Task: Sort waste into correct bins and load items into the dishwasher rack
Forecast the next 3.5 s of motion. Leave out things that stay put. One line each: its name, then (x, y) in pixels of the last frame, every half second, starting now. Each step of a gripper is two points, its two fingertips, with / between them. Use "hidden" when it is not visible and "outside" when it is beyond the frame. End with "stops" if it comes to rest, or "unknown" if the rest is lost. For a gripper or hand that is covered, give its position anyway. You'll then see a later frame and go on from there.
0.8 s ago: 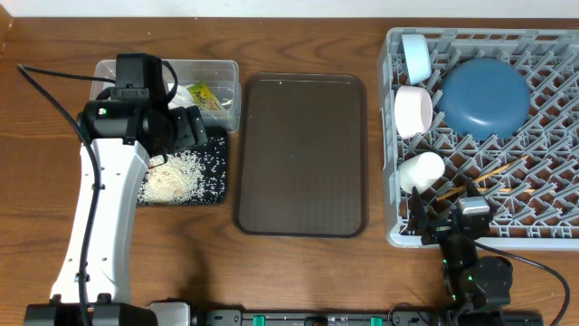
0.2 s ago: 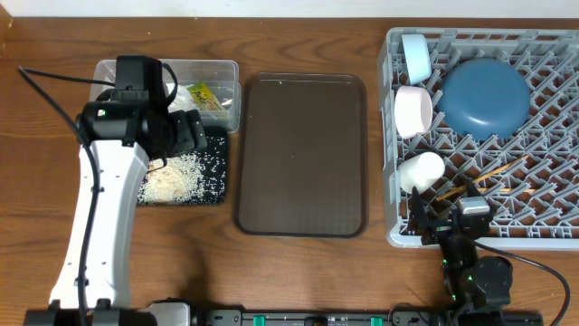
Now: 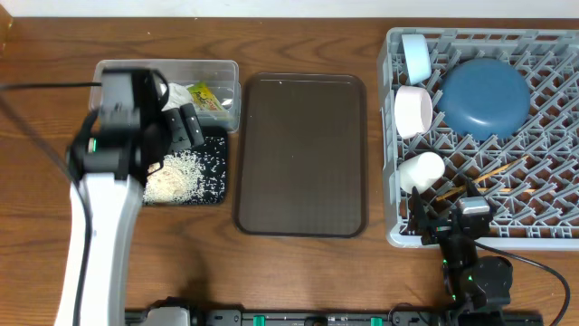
robot's left gripper: (146, 138)/(192, 124) (155, 163)/(200, 156) (162, 179)/(206, 176) (165, 186)/(208, 184) stops

